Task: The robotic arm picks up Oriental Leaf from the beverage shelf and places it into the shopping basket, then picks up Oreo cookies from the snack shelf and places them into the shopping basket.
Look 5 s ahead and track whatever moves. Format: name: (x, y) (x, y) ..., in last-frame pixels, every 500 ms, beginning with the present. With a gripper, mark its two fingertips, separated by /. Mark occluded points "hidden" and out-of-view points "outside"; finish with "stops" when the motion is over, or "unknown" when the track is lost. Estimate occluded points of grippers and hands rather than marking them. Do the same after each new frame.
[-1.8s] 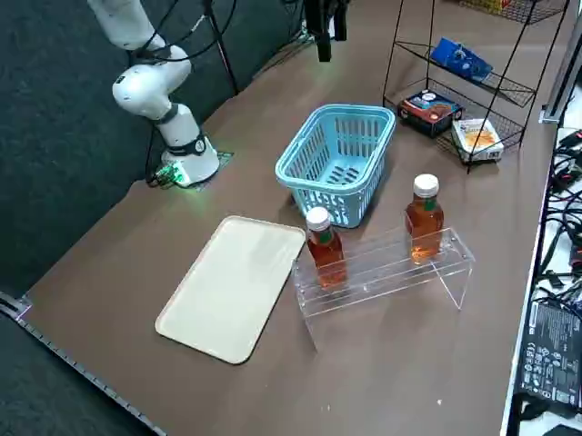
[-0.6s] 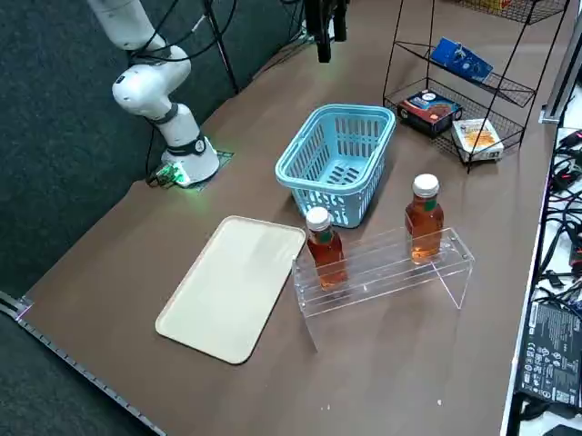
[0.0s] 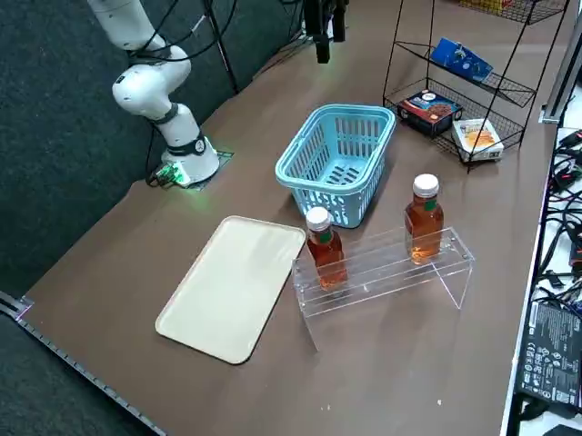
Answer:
black two-finger gripper: (323, 62)/(339, 41) (314, 89)/(326, 65) (305, 117)/(312, 90) (306, 157)/(307, 126) (311, 194)/(305, 162) (319, 208)/(311, 177) (327, 223)/(317, 193) (331, 235)/(320, 206) (332, 246)/(321, 218) (333, 256)/(322, 229) (331, 254)/(322, 231)

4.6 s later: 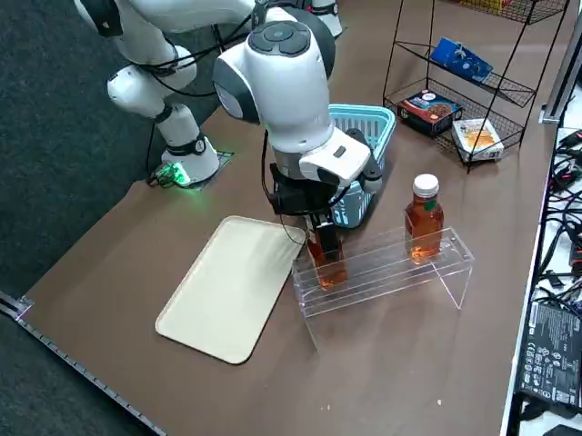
amber tea bottle with white cap: (326, 249) (326, 248) (326, 248) (324, 242) (313, 209) (307, 175) (318, 127) (323, 122) (326, 125) (327, 145) (329, 166)
black two-finger gripper: (333, 258)/(322, 231) (331, 253)/(322, 231) (329, 249)/(321, 231) (325, 239)/(319, 225) (313, 203)/(309, 189) (305, 165)/(303, 152) (315, 115)/(319, 104) (319, 110)/(325, 100) (321, 114)/(328, 104) (323, 137)/(330, 128) (324, 161)/(332, 152)

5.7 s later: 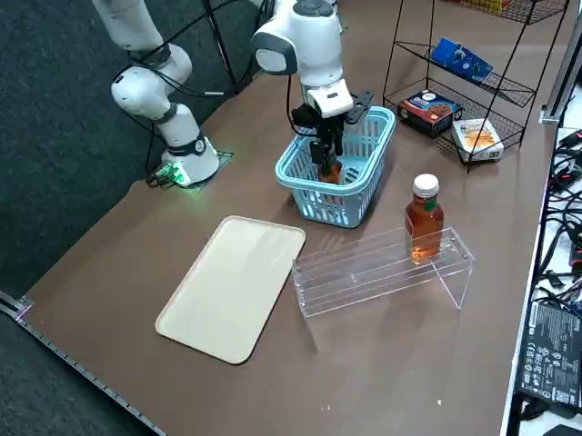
black two-finger gripper: (326, 171)/(334, 160) (321, 144)/(333, 128) (316, 118)/(332, 97) (314, 91)/(330, 68) (335, 70)/(343, 49) (367, 51)/(364, 34) (389, 50)/(384, 36) (407, 53)/(404, 40) (426, 56)/(424, 45) (431, 57)/(431, 46) (434, 58)/(435, 46)

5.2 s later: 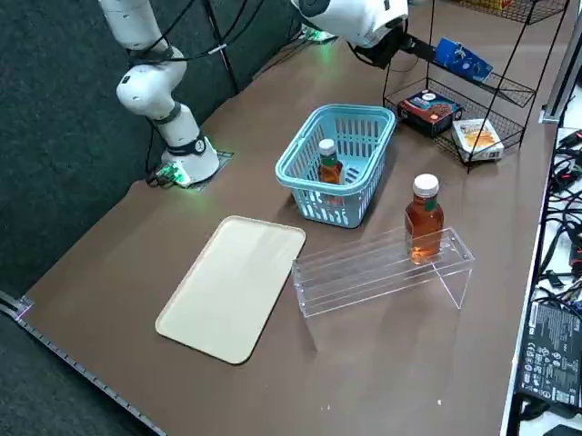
black two-finger gripper: (436, 58)/(436, 46) (441, 58)/(443, 45) (448, 58)/(450, 44) (457, 56)/(459, 43) (461, 56)/(463, 43) (463, 57)/(466, 43) (465, 57)/(468, 45) (467, 59)/(471, 47) (469, 62)/(473, 49) stops

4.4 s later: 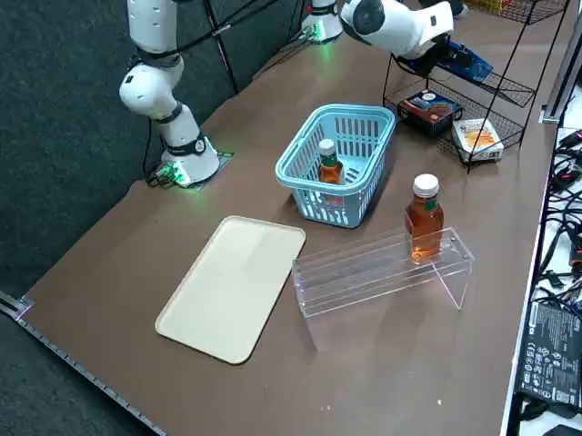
blue Oreo cookie box: (461, 60) (462, 59) (465, 54) (471, 42) (467, 41) (450, 35) (431, 28) (403, 42) (379, 52) (363, 55) (349, 57)
black two-finger gripper: (471, 64)/(476, 51) (471, 62)/(475, 51) (472, 57)/(477, 47) (478, 43)/(482, 34) (474, 43)/(479, 34) (455, 36)/(460, 27) (433, 29)/(437, 20) (405, 43)/(410, 34) (380, 53)/(385, 44) (362, 54)/(367, 44) (346, 55)/(353, 44)

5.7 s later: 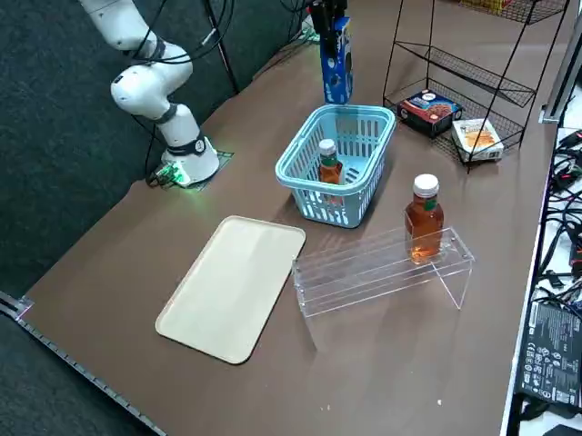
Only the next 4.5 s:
blue Oreo cookie box: (336, 60) (344, 80) (348, 101) (349, 124) (351, 146) (350, 151) stops
black two-finger gripper: (331, 57)/(343, 47) (338, 77)/(350, 67) (342, 99)/(353, 89) (344, 122)/(355, 112) (346, 145)/(357, 135) (341, 127)/(353, 114) (335, 101)/(348, 85) (328, 74)/(343, 55) (311, 73)/(329, 53) (295, 71)/(315, 50)

